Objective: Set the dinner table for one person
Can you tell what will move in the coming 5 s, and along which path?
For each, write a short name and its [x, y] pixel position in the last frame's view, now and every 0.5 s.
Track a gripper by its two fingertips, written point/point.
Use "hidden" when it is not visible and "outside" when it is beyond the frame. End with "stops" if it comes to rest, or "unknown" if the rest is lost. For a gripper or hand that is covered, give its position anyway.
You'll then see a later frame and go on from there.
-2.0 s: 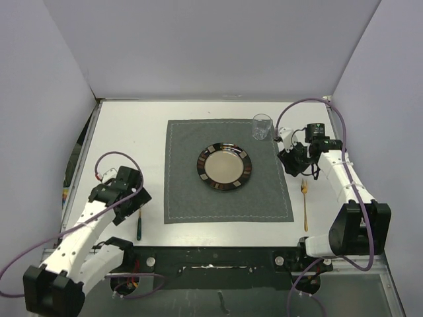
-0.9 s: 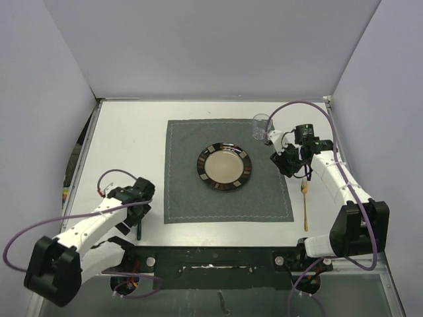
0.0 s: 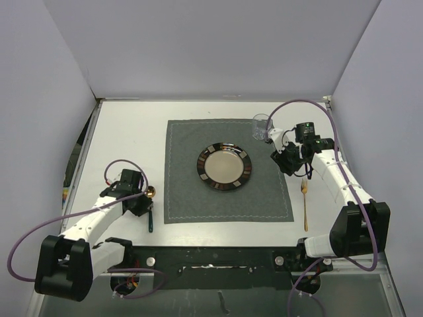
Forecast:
gold spoon with green handle: [151, 209] [150, 208] [149, 205] [149, 205] [149, 204] [152, 199] [156, 191] [177, 161] [227, 161] [256, 172] [267, 168]
robot's left gripper: [148, 210]/[151, 206] [147, 207]/[147, 207] [147, 171]/[148, 171] [147, 213]/[154, 207] [149, 212]/[157, 207] [154, 209]/[155, 209] [157, 195]/[158, 194] [181, 172]/[183, 172] [227, 165]/[229, 165] [256, 178]/[257, 178] [266, 176]/[268, 176]
robot's right gripper: [281, 171]/[286, 165] [279, 171]/[284, 165] [280, 172]/[285, 166] [280, 172]/[285, 166] [281, 174]/[286, 168] [282, 175]/[287, 169] [282, 174]/[288, 167] [294, 170]/[300, 164] [311, 160]/[319, 155] [309, 163]/[318, 158] [306, 165]/[314, 160]

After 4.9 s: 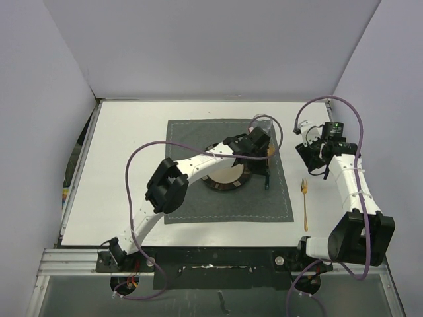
gold spoon with green handle: [269, 166] [260, 172] [263, 168] stops
gold fork: [305, 205] [305, 205] [305, 205] [305, 205] [305, 205] [305, 205] [305, 205] [305, 205] [305, 205] [305, 205] [299, 192]
robot's left gripper: [268, 174]/[269, 174] [259, 178]/[261, 177] [261, 172]/[280, 166] [247, 175]/[269, 173] [179, 157]/[206, 156] [135, 194]/[163, 191] [145, 185]/[171, 183] [153, 181]/[178, 180] [154, 185]/[178, 183] [151, 192]/[176, 189] [150, 193]/[174, 189]
robot's right gripper: [307, 165]/[315, 160] [306, 169]/[314, 164] [306, 170]/[314, 165] [294, 174]/[296, 172] [293, 175]/[305, 167] [298, 192]/[310, 186] [295, 191]/[306, 187] [304, 198]/[314, 194] [297, 201]/[305, 198] [300, 199]/[304, 197] [317, 177]/[318, 177]

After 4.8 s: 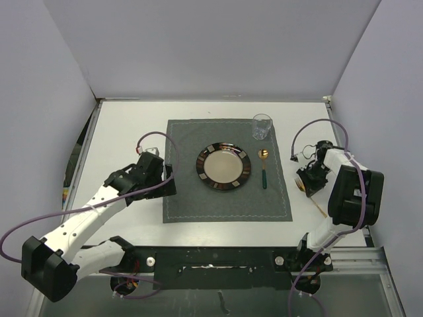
gold fork: [311, 197] [283, 183] [252, 171] [228, 172] [219, 172] [218, 172] [219, 171] [221, 170] [220, 170] [216, 171] [215, 171]
robot's left gripper: [149, 194]/[174, 191] [154, 183]/[178, 179] [151, 183]/[175, 178] [148, 190]/[171, 182] [148, 190]/[172, 183] [148, 188]/[172, 181] [150, 188]/[173, 181] [152, 191]/[175, 184] [152, 194]/[176, 187] [170, 187]/[171, 186] [194, 172]/[200, 168]
robot's right gripper: [308, 196]/[309, 195] [327, 153]/[329, 152] [267, 152]/[267, 151] [243, 163]/[244, 162] [223, 174]/[223, 171] [211, 174]/[214, 170] [213, 173]/[215, 168] [214, 165]/[216, 159] [220, 166]/[223, 159] [226, 162]/[229, 154] [271, 124]/[279, 116]

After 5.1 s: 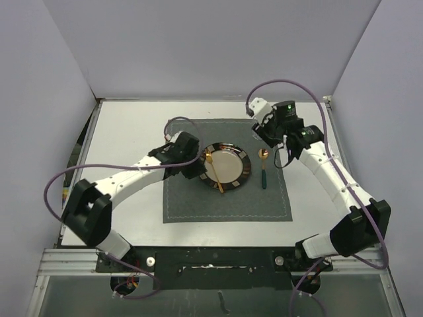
robot's left gripper: [202, 172]/[206, 170] [219, 172]/[219, 172] [210, 173]/[211, 173] [210, 171]/[212, 171] [212, 166]/[214, 166] [217, 163]/[221, 162] [206, 168]/[226, 160] [218, 162]/[226, 159] [213, 173]/[220, 170] [212, 175]/[218, 173] [217, 166]/[224, 164]
robot's right gripper: [267, 136]/[275, 127] [275, 150]/[283, 141] [276, 152]/[285, 142] [277, 152]/[287, 143] [278, 155]/[287, 146] [279, 159]/[288, 150] [282, 160]/[291, 152] [282, 162]/[291, 154] [285, 164]/[295, 155] [284, 167]/[293, 158] [284, 167]/[293, 158]

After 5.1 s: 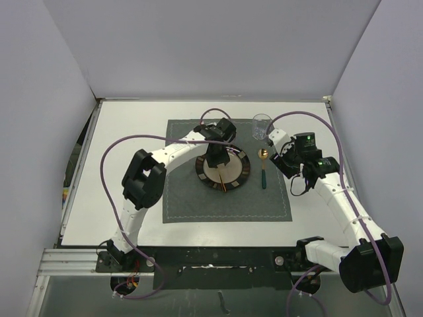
gold fork: [219, 170] [219, 170] [219, 170] [219, 170] [218, 170] [209, 172] [193, 173] [186, 174] [185, 173] stops
robot's left gripper: [217, 167]/[223, 165] [215, 169]/[221, 167] [213, 169]/[219, 167] [216, 169]/[217, 168] [216, 169]/[217, 168] [213, 166]/[214, 166] [182, 168]/[183, 168] [188, 174]/[189, 173] [182, 173]/[183, 173] [184, 170]/[185, 170] [179, 172]/[179, 172]

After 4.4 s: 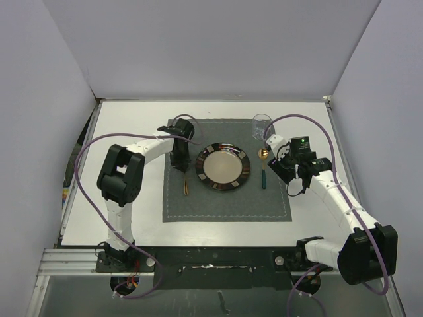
robot's left gripper: [184, 170]/[185, 170] [180, 172]/[181, 172] [176, 171]/[177, 170] [181, 169]/[182, 169] [183, 166]/[183, 166] [182, 170]/[183, 169] [181, 173]/[182, 173] [171, 173]/[192, 170] [158, 141]/[183, 138] [111, 156]/[141, 155] [119, 149]/[145, 154]
robot's right gripper: [283, 174]/[293, 163] [283, 174]/[294, 163] [283, 174]/[294, 163] [283, 174]/[294, 163] [283, 175]/[294, 164] [283, 175]/[294, 164] [283, 175]/[294, 164] [283, 175]/[294, 163] [288, 150]/[292, 146] [289, 137]/[290, 136] [277, 148]/[278, 147]

